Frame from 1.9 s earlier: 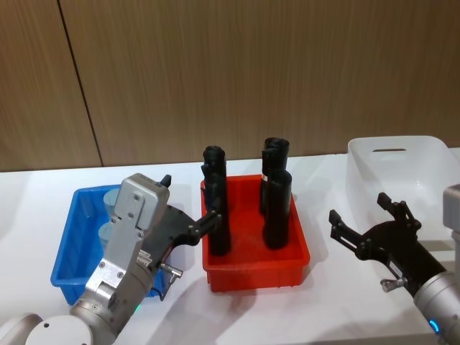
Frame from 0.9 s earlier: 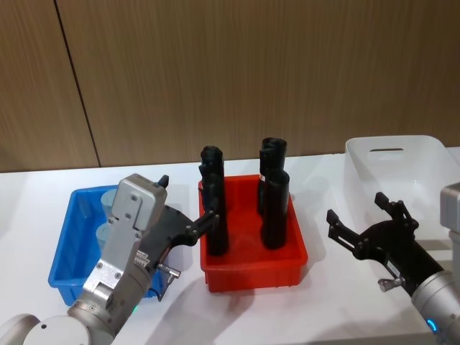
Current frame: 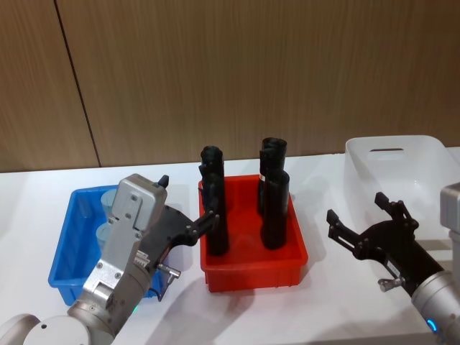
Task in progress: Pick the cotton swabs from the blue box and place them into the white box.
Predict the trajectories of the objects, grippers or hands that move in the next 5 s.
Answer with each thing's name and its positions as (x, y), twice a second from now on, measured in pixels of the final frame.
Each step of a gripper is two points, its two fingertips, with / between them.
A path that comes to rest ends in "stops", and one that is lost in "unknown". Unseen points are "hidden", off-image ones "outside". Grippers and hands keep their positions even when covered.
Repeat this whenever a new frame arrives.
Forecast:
left gripper: (165, 178)/(215, 202) (165, 178)/(213, 203) (141, 185)/(191, 204) (113, 197)/(163, 208) (94, 206)/(142, 213) (89, 212)/(135, 218) (85, 217)/(130, 222) (87, 220)/(131, 226) (89, 223)/(133, 229) (93, 224)/(132, 230) (99, 223)/(131, 229)

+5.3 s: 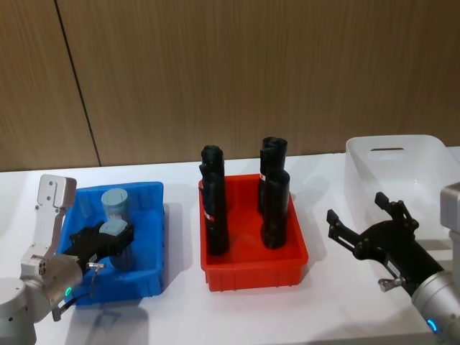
cotton swab jar with blue lid: (117, 245) (122, 213) (141, 184) (170, 157) (213, 150) (241, 147) (269, 144) (282, 142) stops
left gripper: (102, 223)/(131, 228) (106, 190)/(136, 197) (126, 159)/(156, 171) (157, 129)/(185, 148) (202, 119)/(227, 142) (230, 114)/(253, 137) (258, 110)/(280, 132) (272, 108)/(293, 130) stops
right gripper: (331, 213)/(379, 196) (331, 213)/(379, 196) (331, 213)/(380, 196) (333, 213)/(382, 196) (332, 213)/(381, 196) (328, 212)/(377, 193) (325, 211)/(373, 190) (315, 206)/(362, 180) (300, 199)/(346, 165) (289, 192)/(332, 155) (281, 192)/(320, 149)

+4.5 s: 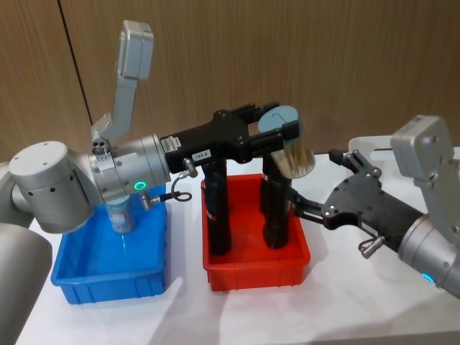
cotton swab jar with blue lid: (287, 142) (286, 142) (285, 142) (283, 142) (282, 141) (290, 140) (323, 144) (355, 147) (386, 151) (410, 157) (416, 175)
right gripper: (289, 192)/(332, 155) (281, 192)/(320, 149) (273, 189)/(309, 144) (270, 175)/(304, 142) (271, 167)/(302, 143) (279, 166)/(310, 143) (311, 167)/(342, 147) (342, 168)/(374, 151) (373, 169)/(404, 156) (397, 172)/(427, 162) (409, 180)/(440, 171)

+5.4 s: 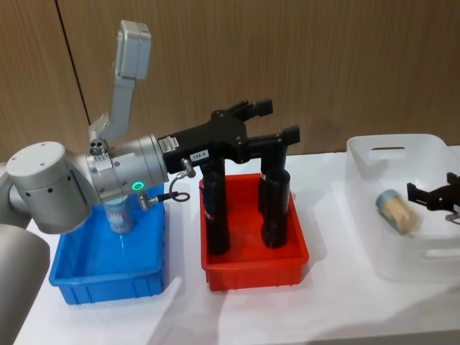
left gripper: (271, 106)/(298, 134) (271, 106)/(298, 134) (270, 109)/(297, 137) (253, 129)/(286, 157) (229, 145)/(269, 172) (207, 159)/(250, 184) (186, 169)/(232, 194) (174, 175)/(222, 199) (169, 177)/(218, 201) stops
right gripper: (410, 186)/(450, 175) (412, 182)/(454, 172) (410, 181)/(453, 171) (385, 192)/(430, 179) (356, 203)/(402, 188) (336, 210)/(384, 194) (331, 213)/(379, 196) (331, 213)/(380, 196) (333, 213)/(381, 196) (333, 213)/(382, 196) (325, 205)/(372, 187)

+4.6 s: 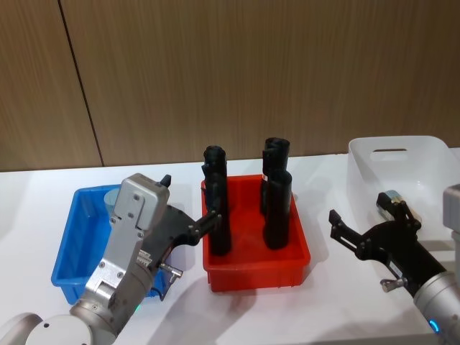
right gripper: (333, 213)/(382, 196) (323, 203)/(370, 184) (313, 193)/(359, 172) (292, 181)/(332, 160) (277, 177)/(313, 158) (272, 176)/(305, 160) (268, 175)/(299, 160) (267, 176)/(298, 162) (269, 176)/(300, 164) stops

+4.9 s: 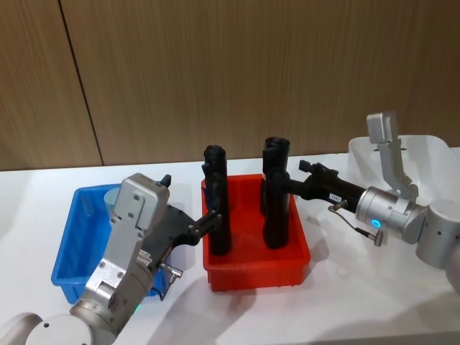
black roll of bags: (276, 209) (276, 209) (276, 209) (276, 209) (276, 209) (276, 209) (276, 209) (276, 208) (279, 202) (293, 174) (307, 147)
right gripper: (272, 175)/(301, 165) (269, 172)/(298, 158) (268, 171)/(295, 155) (265, 179)/(293, 161) (264, 189)/(293, 169) (266, 189)/(296, 169) (267, 188)/(292, 171) (267, 186)/(283, 173) (270, 179)/(280, 169) (287, 154)/(297, 141) (305, 129)/(315, 114)

